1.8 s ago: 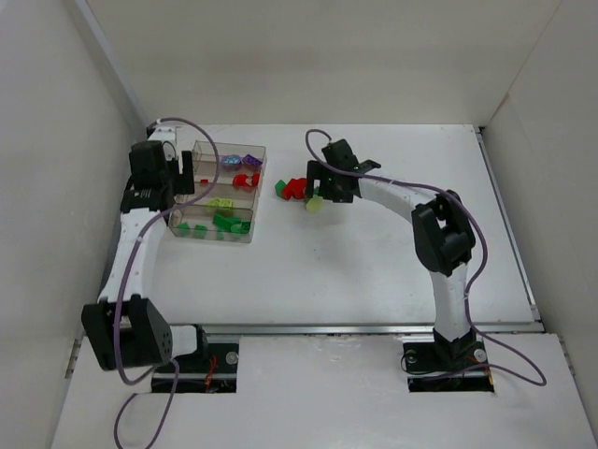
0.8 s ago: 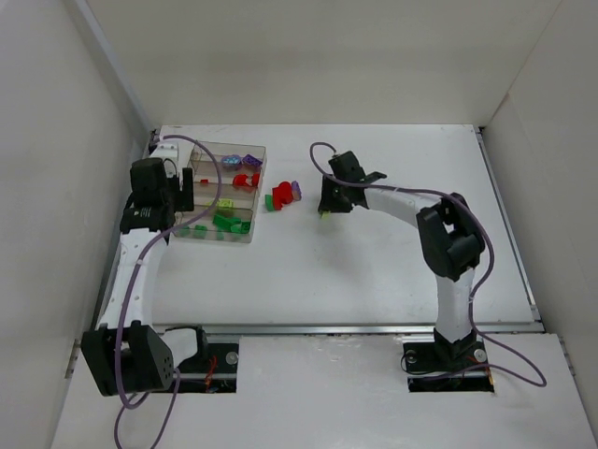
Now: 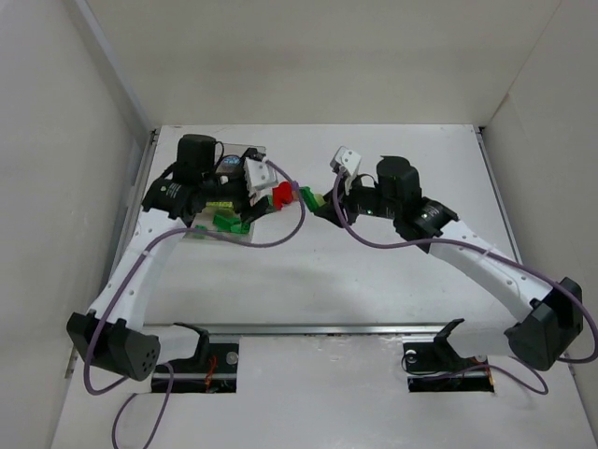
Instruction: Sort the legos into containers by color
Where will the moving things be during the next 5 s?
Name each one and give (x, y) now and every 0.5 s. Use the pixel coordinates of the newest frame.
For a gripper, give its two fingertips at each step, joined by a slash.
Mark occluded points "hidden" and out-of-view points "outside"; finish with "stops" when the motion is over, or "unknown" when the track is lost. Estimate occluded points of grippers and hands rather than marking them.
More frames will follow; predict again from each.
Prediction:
lime green lego brick: (319, 200) (312, 217) (310, 225) hidden hidden hidden (317, 218) (310, 221) (301, 225) stops
long green lego brick: (308, 198) (303, 217) (301, 226) (301, 228) hidden hidden (211, 224) (211, 224) (211, 224) hidden hidden
robot's left gripper: (270, 178)/(276, 208) (305, 209)/(298, 235) (301, 220)/(299, 229) (295, 220)/(294, 227) (274, 228)/(275, 233) (212, 213)/(216, 216) (201, 208)/(221, 225) (268, 197)/(269, 229) (302, 208)/(299, 230) (303, 215)/(301, 230) (303, 220)/(301, 229)
robot's right gripper: (314, 210)/(319, 200) (305, 229)/(309, 216) (306, 234)/(310, 221) (307, 228)/(311, 218) (311, 241)/(317, 236) (314, 231)/(321, 228) (315, 226)/(323, 222) (309, 220)/(314, 212) (301, 232)/(304, 222) stops

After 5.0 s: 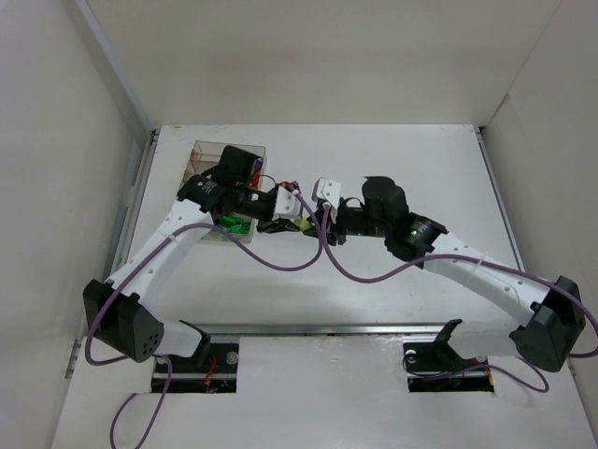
lime green lego brick: (303, 224) (297, 232) (279, 220) (241, 203) hidden hidden hidden (193, 197) stops
robot's left gripper: (303, 220)/(301, 229) (298, 229)/(297, 238) (272, 218)/(275, 225) (226, 192)/(232, 194) (204, 184)/(210, 185) (196, 191)/(203, 193) (184, 183)/(207, 192) (156, 132)/(188, 155) (140, 125)/(178, 139) (161, 135)/(195, 149) (186, 139)/(215, 160)
robot's right gripper: (302, 231)/(304, 221) (294, 245)/(305, 214) (299, 225)/(321, 202) (308, 209)/(336, 191) (314, 186)/(342, 172) (292, 169)/(319, 155) (286, 171)/(313, 159) (295, 171)/(316, 167) (286, 185)/(303, 183) (291, 185)/(302, 185) (290, 185)/(297, 185)

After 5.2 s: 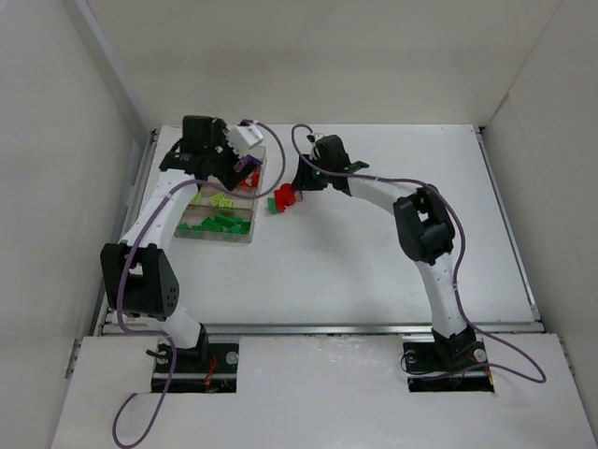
small green lego brick: (272, 205) (288, 207) (287, 211) hidden hidden hidden hidden (226, 220) stops
flat red lego brick: (279, 201) (295, 206) (295, 210) (297, 209) (303, 204) (313, 195) (313, 195) (313, 191) (306, 187) (301, 186) (303, 192)
rounded red lego brick: (288, 195) (304, 200) (304, 203) (306, 202) (313, 198) (322, 188) (322, 188) (322, 185) (314, 178) (308, 173) (308, 179)
purple lego piece: (298, 192) (314, 195) (314, 199) (316, 199) (323, 195) (332, 187) (333, 187) (333, 183) (324, 173) (319, 165) (319, 170)
robot's left gripper: (222, 148)/(243, 176) (271, 188)/(280, 219) (279, 197)/(288, 223) (288, 207)/(291, 216) (279, 211)/(283, 219) (223, 174)/(231, 182) (218, 196)/(229, 206) (231, 196)/(246, 212) (264, 166)/(281, 183) (294, 170)/(299, 194) (299, 179)/(301, 199)
robot's right gripper: (293, 187)/(300, 186) (307, 190)/(314, 190) (307, 193)/(314, 193) (307, 193)/(314, 193) (324, 186)/(332, 187) (327, 180)/(335, 180) (327, 180)/(335, 180) (327, 177)/(335, 177) (323, 169)/(331, 165) (306, 169)/(312, 160) (309, 170)/(316, 161)

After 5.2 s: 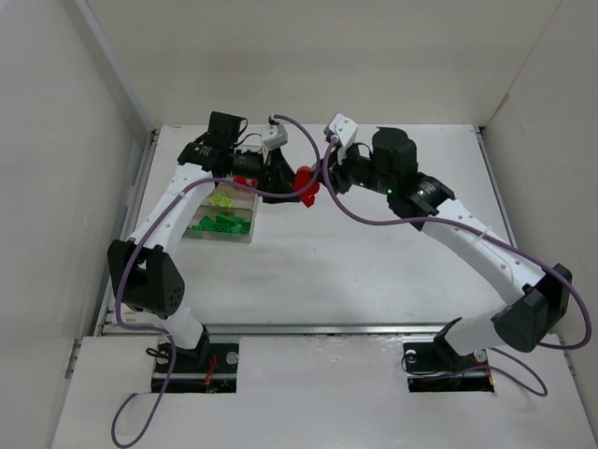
flat red lego brick: (304, 195) (299, 198) (292, 200) (267, 193) (226, 176) (218, 180) (214, 181) hidden hidden hidden hidden
rounded red lego brick: (308, 181) (312, 181) (316, 183) (323, 195) (316, 189) (316, 177) (321, 172) (319, 175) (312, 180) (291, 181) (262, 177)
purple lego piece: (319, 172) hidden hidden hidden (327, 185) (328, 174) hidden hidden (322, 173) (310, 167) (293, 155)
robot's left gripper: (301, 183)/(302, 198) (303, 189)/(303, 198) (285, 195)/(289, 202) (265, 188)/(272, 194) (215, 172)/(223, 172) (205, 168)/(232, 170) (232, 128)/(252, 160) (314, 159)/(321, 192) (313, 172)/(317, 197) (315, 185)/(316, 195) (287, 201)/(290, 208)
robot's right gripper: (310, 172)/(316, 163) (308, 175)/(314, 166) (326, 171)/(333, 166) (329, 193)/(336, 191) (319, 174)/(326, 172) (321, 171)/(328, 169) (329, 159)/(337, 157) (330, 160)/(338, 154) (316, 173)/(324, 166) (314, 185)/(321, 178) (319, 162)/(327, 157)

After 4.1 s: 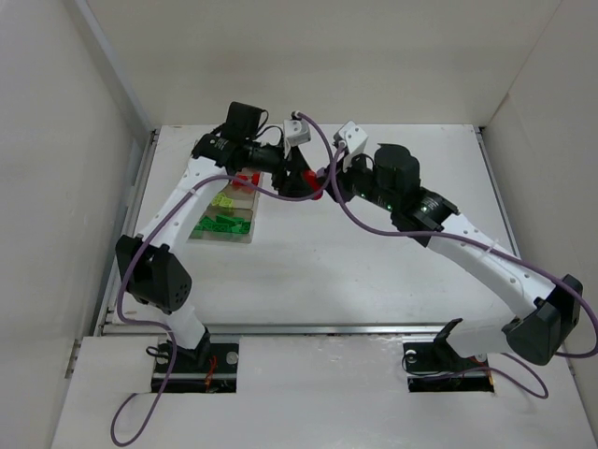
rounded red lego brick: (311, 184) (282, 180) (253, 176) (225, 171) (232, 174) stops
purple lego piece: (322, 175) (305, 163) (288, 151) (271, 139) (251, 152) (248, 155) stops
robot's left gripper: (314, 175)/(317, 194) (314, 187)/(315, 197) (274, 190)/(278, 195) (218, 166)/(227, 166) (203, 157)/(231, 156) (169, 134)/(200, 130) (169, 138)/(200, 134) (137, 131)/(173, 125) (94, 172)/(135, 164) (86, 191)/(129, 178) (93, 197)/(135, 184)
robot's right gripper: (315, 178)/(323, 170) (314, 186)/(321, 178) (317, 151)/(325, 147) (268, 133)/(274, 131) (247, 134)/(252, 134) (248, 147)/(253, 148) (243, 140)/(260, 146) (287, 107)/(307, 112) (425, 147)/(457, 159) (440, 156)/(472, 171) (445, 151)/(476, 168)

